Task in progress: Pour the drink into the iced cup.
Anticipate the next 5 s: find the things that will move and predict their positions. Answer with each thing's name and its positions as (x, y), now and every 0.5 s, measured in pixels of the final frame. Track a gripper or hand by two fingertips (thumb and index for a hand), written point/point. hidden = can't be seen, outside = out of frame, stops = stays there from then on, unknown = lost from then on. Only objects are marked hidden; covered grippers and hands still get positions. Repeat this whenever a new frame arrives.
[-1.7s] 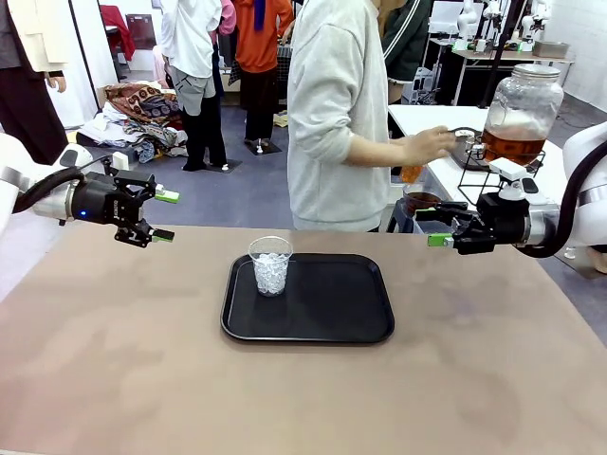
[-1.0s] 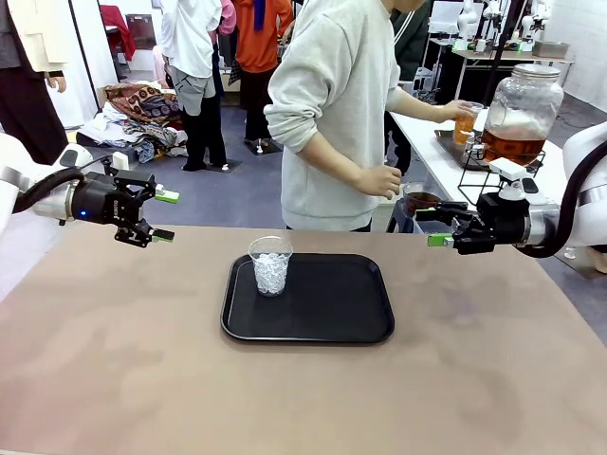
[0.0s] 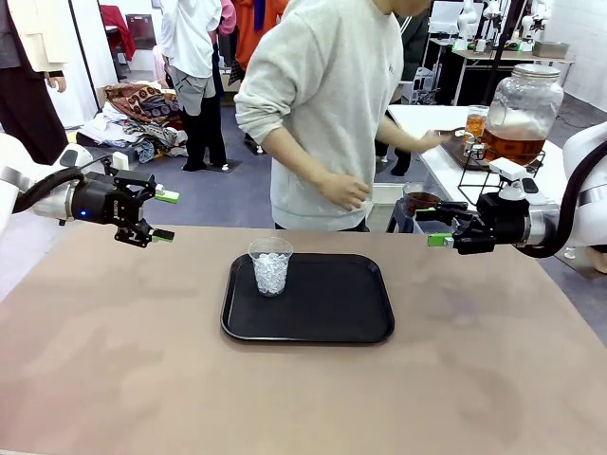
hand on the left: (365, 187)/(369, 192) (347, 193)/(345, 199) (328, 199)/(321, 205) (308, 216)/(301, 222) (288, 225)/(281, 230) (263, 226)/(256, 230) (243, 226)/(236, 231) (236, 225)/(229, 231) stops
hand on the right: (444, 140)/(452, 136) (411, 175)/(420, 174) (377, 210)/(387, 212) (368, 223)/(375, 226) (358, 220)/(364, 226) (331, 209)/(321, 218) (302, 212)/(281, 227) (292, 223)/(274, 242) stops
robot's left gripper: (178, 201)/(174, 236) (178, 201)/(174, 236) (178, 201)/(174, 236) (178, 201)/(174, 236) (178, 201)/(174, 236) (178, 201)/(174, 236) (178, 201)/(174, 236) (178, 201)/(174, 236) (178, 201)/(174, 236) (178, 200)/(176, 230) (174, 206)/(177, 218)

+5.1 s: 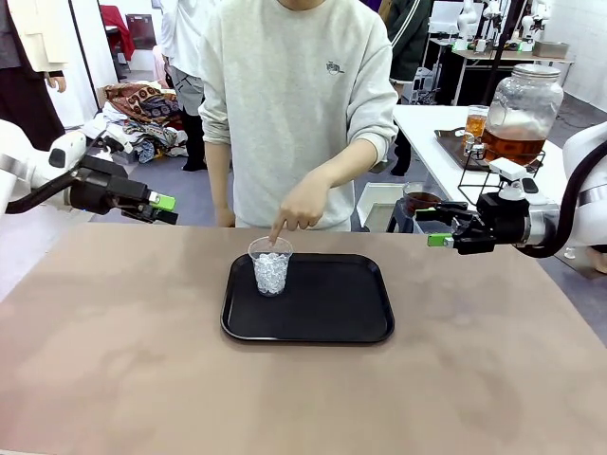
hand on the right: (287, 223)/(271, 242) (285, 221)/(269, 241) (286, 221)/(270, 241) (286, 221)/(270, 241) (286, 220)/(270, 240) (285, 220)/(270, 240) (285, 220)/(270, 240) (297, 211)/(279, 228) (327, 216)/(325, 226) (343, 222)/(349, 228) (348, 227)/(353, 233)
robot's left gripper: (174, 206)/(177, 219) (175, 208)/(179, 217) (193, 230)/(198, 215) (199, 238)/(205, 220) (200, 240)/(206, 221) (213, 251)/(215, 227) (222, 264)/(225, 239) (221, 264)/(224, 239) (228, 272)/(230, 247) (240, 276)/(242, 252) (246, 278)/(248, 253)

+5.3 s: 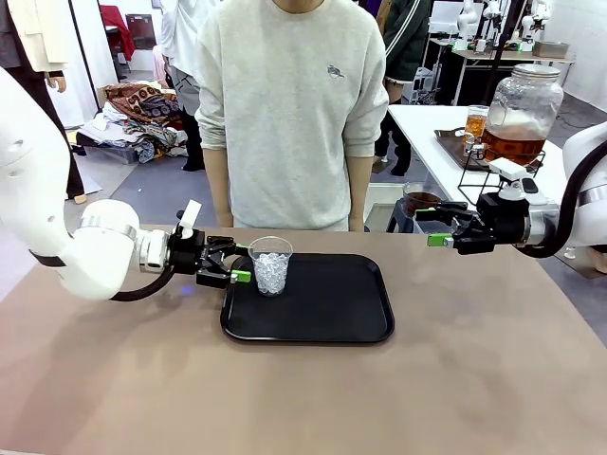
clear plastic cup with ice: (271, 266) (271, 266) (271, 266) (272, 266) (274, 266) (276, 266) (279, 267) (282, 267) (283, 250) (285, 220) (285, 198)
hand on the left: (232, 226)/(227, 233) (232, 226)/(226, 233) (231, 226)/(226, 233) (231, 226)/(226, 233) (232, 226)/(227, 233) (233, 226)/(227, 233) (232, 226)/(227, 233) (231, 226)/(226, 233) (235, 225)/(230, 233) (242, 225)/(236, 232) (250, 224)/(243, 231)
hand on the right: (351, 229)/(356, 235) (350, 229)/(355, 235) (349, 229)/(353, 235) (348, 229)/(353, 235) (350, 229)/(354, 235) (351, 229)/(355, 235) (350, 229)/(355, 235) (349, 229)/(354, 235) (353, 230)/(358, 235) (360, 230)/(365, 236) (366, 230)/(371, 236)
robot's left gripper: (250, 277)/(252, 253) (256, 278)/(258, 253) (260, 279)/(262, 254) (265, 280)/(267, 255) (271, 278)/(273, 254) (278, 277)/(281, 255) (284, 276)/(285, 254) (291, 278)/(292, 259) (293, 274)/(293, 258) (296, 234)/(295, 218) (298, 206)/(296, 191)

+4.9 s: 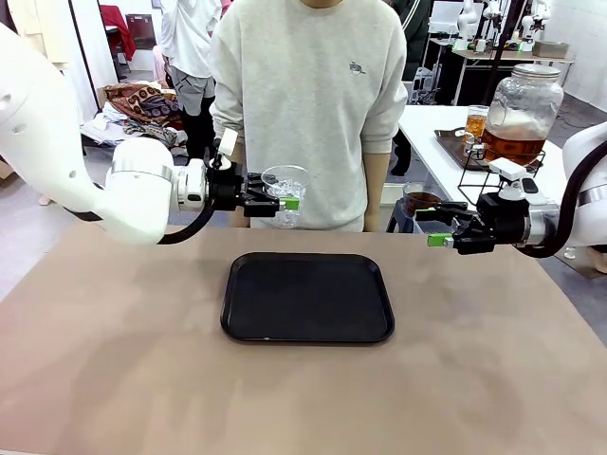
hand on the left: (249, 225)/(242, 231) (254, 224)/(248, 230) (276, 210)/(258, 214) (298, 195)/(269, 199) (314, 185)/(276, 187) (308, 187)/(272, 194) (308, 187)/(272, 194) (309, 187)/(272, 194) (308, 187)/(272, 195) (307, 186)/(273, 194) (310, 181)/(277, 189)
hand on the right: (365, 230)/(370, 236) (370, 230)/(375, 236) (368, 230)/(373, 236) (366, 230)/(371, 235) (364, 229)/(370, 234) (362, 228)/(369, 230) (364, 226)/(371, 227) (366, 228)/(373, 230) (369, 229)/(377, 232) (373, 229)/(381, 234) (376, 229)/(383, 235)
robot's left gripper: (298, 205)/(297, 190) (297, 212)/(295, 197) (297, 212)/(295, 197) (297, 212)/(295, 197) (297, 212)/(295, 197) (297, 211)/(295, 196) (297, 211)/(295, 196) (297, 211)/(295, 196) (297, 211)/(295, 196) (292, 213)/(290, 193) (269, 217)/(268, 197)

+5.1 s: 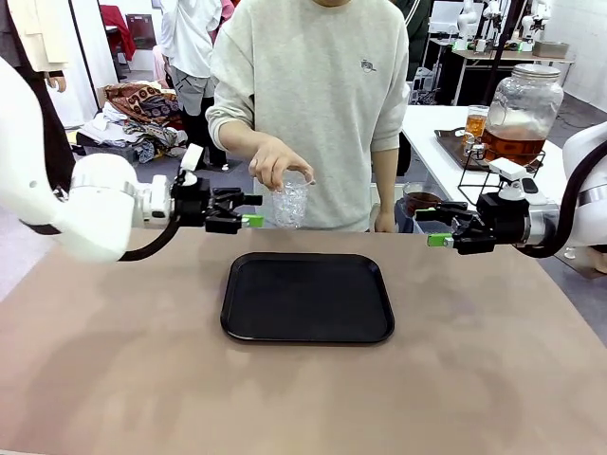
clear plastic cup with ice: (290, 199) (292, 200) (293, 201) (293, 201) (305, 198) (349, 182) (400, 167) (428, 170) (456, 173) stops
hand on the left: (311, 180)/(278, 188) (312, 181)/(278, 189) (313, 182)/(279, 191) (313, 182)/(279, 191) (322, 179)/(296, 189) (363, 168)/(356, 174) (414, 153)/(420, 153) (443, 142)/(449, 142) (471, 132)/(478, 131) (477, 132)/(486, 128) (482, 133)/(489, 129)
hand on the right: (377, 229)/(383, 235) (379, 229)/(386, 235) (380, 229)/(387, 235) (380, 229)/(387, 235) (376, 221)/(384, 226) (381, 194)/(390, 198) (405, 175)/(411, 176) (429, 177)/(435, 171) (452, 178)/(458, 166) stops
robot's left gripper: (262, 222)/(262, 201) (226, 245)/(231, 220) (211, 254)/(217, 228) stops

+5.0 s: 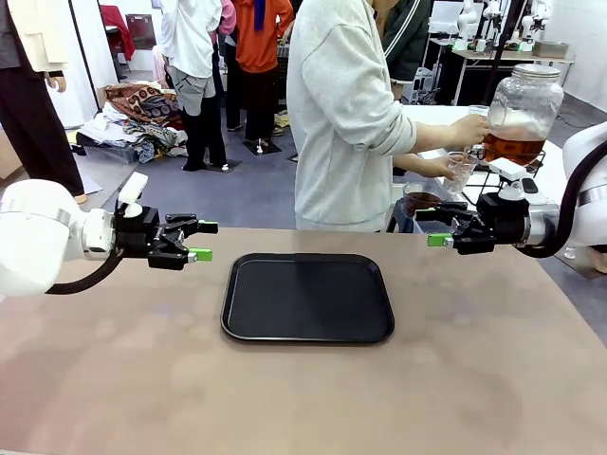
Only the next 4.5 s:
clear plastic cup with ice: (459, 172) (458, 172) (457, 172) (457, 171) (457, 171) (457, 171) (452, 171) (447, 172) (444, 148) (464, 139)
hand on the left: (482, 133)/(489, 129) (483, 133)/(490, 130) (483, 133)/(491, 130) (483, 133)/(491, 130) (483, 133)/(491, 130) (483, 133)/(491, 130) (478, 129)/(486, 123) (471, 125)/(479, 114) (443, 137)/(450, 129) (418, 153)/(424, 146)
hand on the right: (455, 177)/(462, 166) (453, 176)/(461, 165) (453, 176)/(460, 164) (452, 175)/(460, 164) (451, 174)/(460, 163) (451, 174)/(460, 163) (447, 174)/(457, 161) (443, 174)/(454, 159) (445, 150)/(454, 137) (466, 142)/(469, 131)

